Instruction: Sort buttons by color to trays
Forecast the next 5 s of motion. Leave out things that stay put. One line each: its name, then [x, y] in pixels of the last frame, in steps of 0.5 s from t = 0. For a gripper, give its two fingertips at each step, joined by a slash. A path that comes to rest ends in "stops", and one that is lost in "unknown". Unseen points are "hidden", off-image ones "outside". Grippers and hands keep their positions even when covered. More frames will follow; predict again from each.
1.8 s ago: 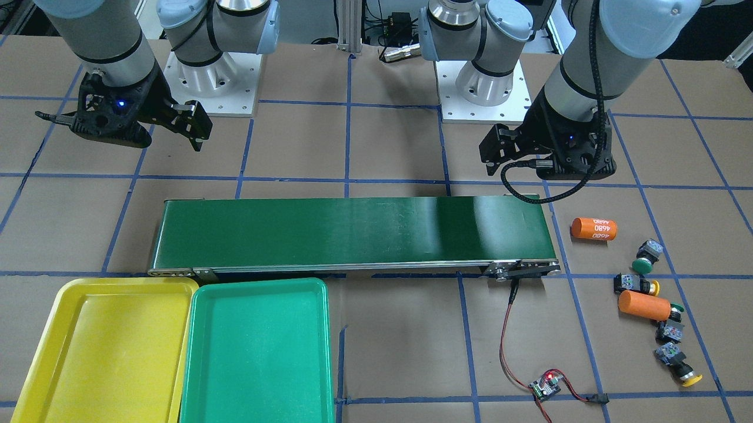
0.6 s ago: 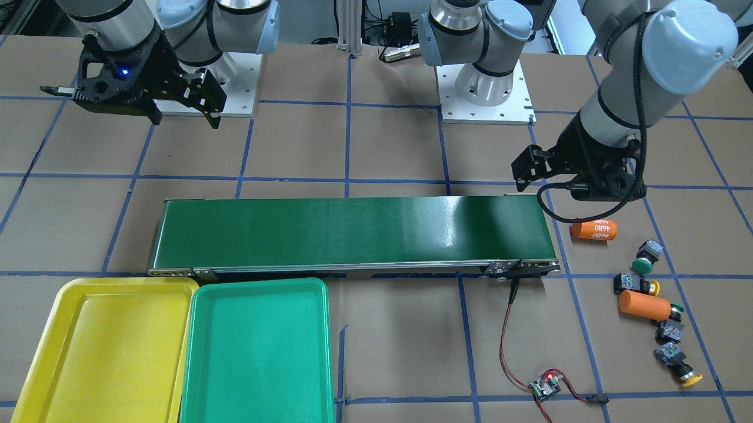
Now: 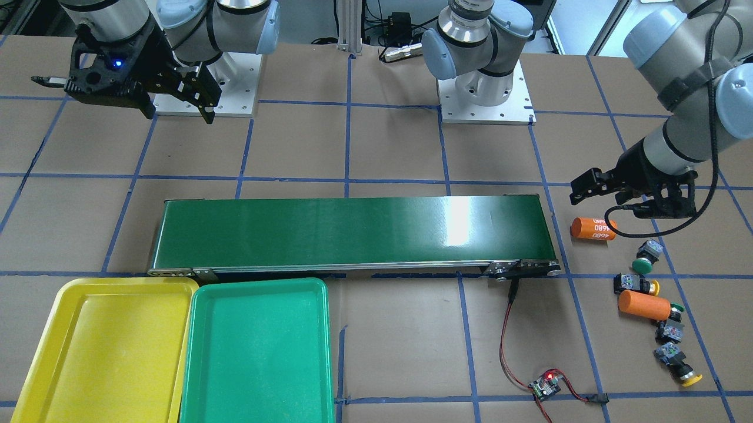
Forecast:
orange cylinder marked 4680: [594, 229] [594, 229] [594, 229] [594, 229] [594, 229] [595, 228] [586, 228] [565, 231] [547, 233] [533, 233] [520, 234]
robot's left gripper: [613, 202]/[572, 202] [612, 212]/[576, 212] [614, 225]/[577, 221] [617, 236]/[579, 229] [611, 237]/[575, 229] [607, 238]/[572, 230] [620, 232]/[585, 225] [620, 234]/[582, 230] [560, 239]/[523, 238] [542, 236]/[506, 234] [548, 234]/[510, 232]

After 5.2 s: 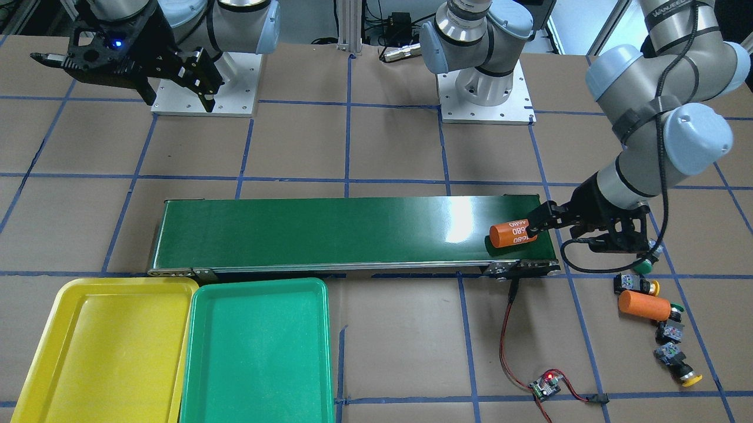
orange cylinder marked 4680: [513, 234] [504, 233] [494, 233] [484, 231] [474, 229] [464, 227] [455, 227] [445, 228] [437, 227] [428, 227] [419, 227]
plain orange cylinder: [645, 305] [645, 305] [645, 305] [645, 305] [645, 305] [645, 305] [645, 305] [645, 305] [642, 307] [637, 304] [625, 276]
robot's left gripper: [568, 235]/[528, 234] [623, 251]/[581, 246] [656, 282]/[613, 270] [669, 295]/[628, 278] [665, 298]/[624, 282] [663, 297]/[622, 285] [668, 300]/[626, 287] [667, 307]/[625, 293] [666, 316]/[624, 301] [656, 315]/[618, 301] [655, 291]/[617, 279]

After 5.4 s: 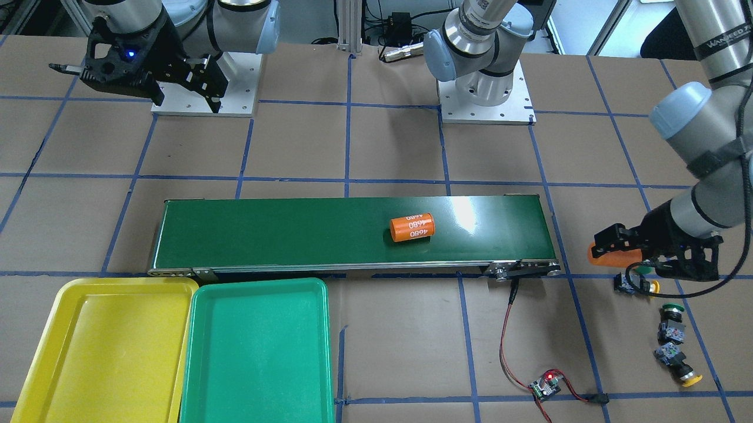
orange cylinder marked 4680: [412, 228] [403, 228] [393, 228] [384, 228] [374, 229] [364, 229] [354, 229] [345, 229] [335, 229] [324, 230] [314, 230]
plain orange cylinder: [615, 254] [565, 237] [518, 221] [508, 223] [497, 225] [487, 227] [477, 227] [467, 227] [457, 227] [447, 227] [437, 228]
robot's left gripper: [631, 259]/[593, 255] [561, 225]/[526, 229] [533, 219]/[498, 224] [538, 224]/[499, 228] [605, 238]/[562, 235] [649, 270]/[606, 254] [661, 286]/[619, 267] [660, 292]/[619, 274] [657, 291]/[616, 274] [661, 289]/[619, 275] [652, 288]/[612, 277]

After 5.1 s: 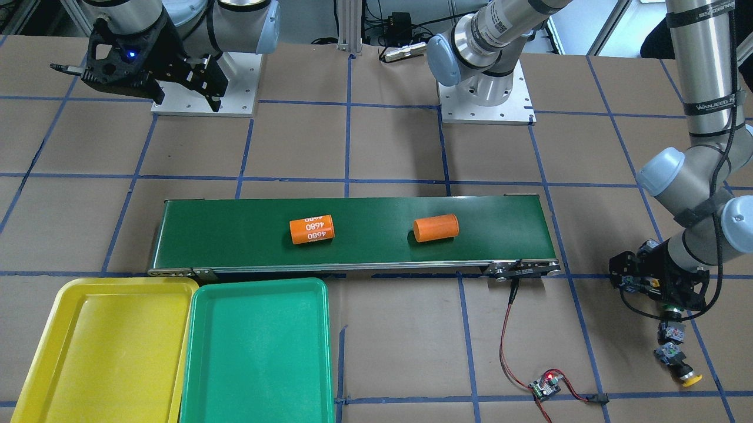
orange cylinder marked 4680: [312, 230] [301, 230] [291, 230] [280, 230] [271, 230] [262, 230] [252, 230] [242, 230] [233, 230] [222, 230] [213, 231]
plain orange cylinder: [435, 228] [426, 228] [416, 229] [406, 229] [398, 229] [389, 229] [379, 229] [369, 229] [360, 229] [351, 229] [341, 230]
yellow push button: [637, 284] [605, 268] [573, 251] [541, 234] [520, 231] [503, 229] [492, 230] [483, 230] [474, 230] [465, 230] [456, 231]
robot's left gripper: [651, 288]/[612, 277] [642, 279]/[609, 270] [612, 250]/[580, 246] [549, 232]/[517, 233] [521, 226]/[489, 227] [528, 225]/[489, 225] [584, 231]/[543, 229] [649, 240]/[608, 229] [670, 256]/[630, 236] [665, 265]/[629, 246] [650, 256]/[633, 248]

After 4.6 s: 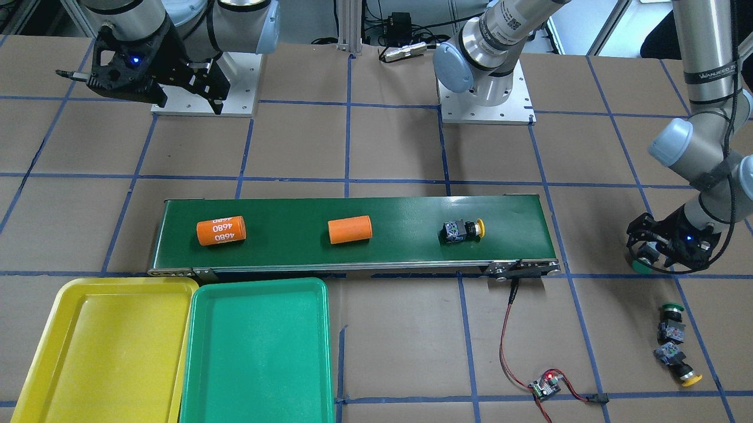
orange cylinder marked 4680: [221, 230] [211, 231] [202, 231] [192, 231] [182, 231] [172, 231] [162, 231] [145, 234] [123, 238] [105, 240] [107, 229]
plain orange cylinder: [349, 229] [340, 230] [331, 230] [322, 230] [313, 230] [303, 230] [294, 230] [284, 231] [275, 231] [265, 231] [255, 231]
yellow push button: [464, 230] [455, 231] [447, 232] [437, 232] [428, 233] [420, 233] [411, 233] [402, 233] [393, 233] [384, 233] [375, 233]
green push button: [646, 257] [637, 250] [625, 243] [558, 238] [499, 234] [490, 235] [481, 237] [472, 238] [463, 238] [454, 239] [445, 239]
robot's left gripper: [664, 265]/[628, 246] [649, 254]/[633, 246] [628, 242]/[610, 238] [558, 239]/[540, 241] [504, 232]/[487, 235] [509, 228]/[477, 233] [560, 234]/[518, 239] [665, 287]/[616, 290] [682, 318]/[642, 326] [694, 342]/[655, 351] [697, 359]/[660, 367]

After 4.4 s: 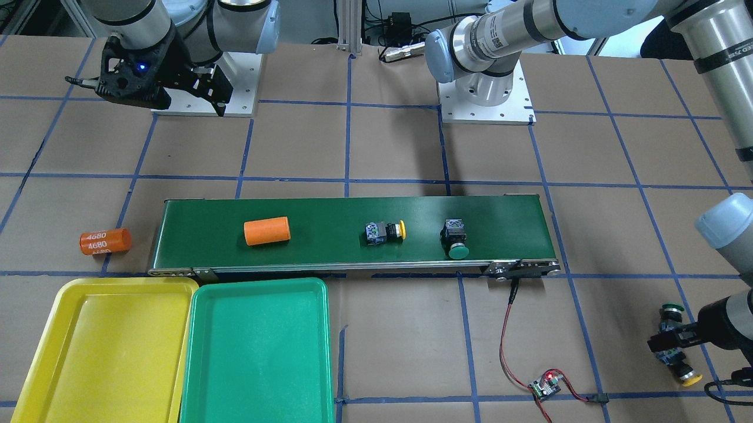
orange cylinder marked 4680: [105, 242] [107, 231] [108, 221] [109, 218] stops
plain orange cylinder: [267, 231] [257, 231] [246, 231] [237, 231] [228, 231] [217, 232] [207, 233] [198, 233] [188, 233] [178, 233] [164, 236]
yellow push button: [386, 233] [376, 233] [366, 233] [357, 233] [348, 234] [338, 234] [329, 234] [319, 234] [305, 235] [290, 236] [259, 248]
green push button: [455, 239] [446, 239] [437, 239] [428, 239] [418, 240] [409, 240] [400, 240] [391, 240] [382, 240] [372, 241] [363, 241]
yellow push button: [679, 364] [679, 364] [677, 361] [646, 316] [615, 271] [570, 243] [530, 234] [509, 231] [497, 230] [487, 230] [477, 230]
robot's left gripper: [690, 338]/[651, 346] [700, 358]/[661, 367] [686, 356]/[657, 363] [671, 340]/[654, 343] [627, 274]/[610, 274] [568, 230]/[550, 230] [526, 234]/[508, 234] [515, 226]/[493, 225] [548, 216]/[507, 214] [644, 244]/[600, 235] [689, 294]/[642, 277]
robot's right gripper: [220, 113]/[170, 105] [219, 115]/[169, 106] [205, 140]/[165, 116] [223, 174]/[198, 141] [278, 200]/[259, 164] [294, 229]/[280, 192] [313, 249]/[301, 212] [315, 250]/[304, 215] [310, 246]/[300, 217] [302, 241]/[296, 225] [251, 256]/[245, 239]

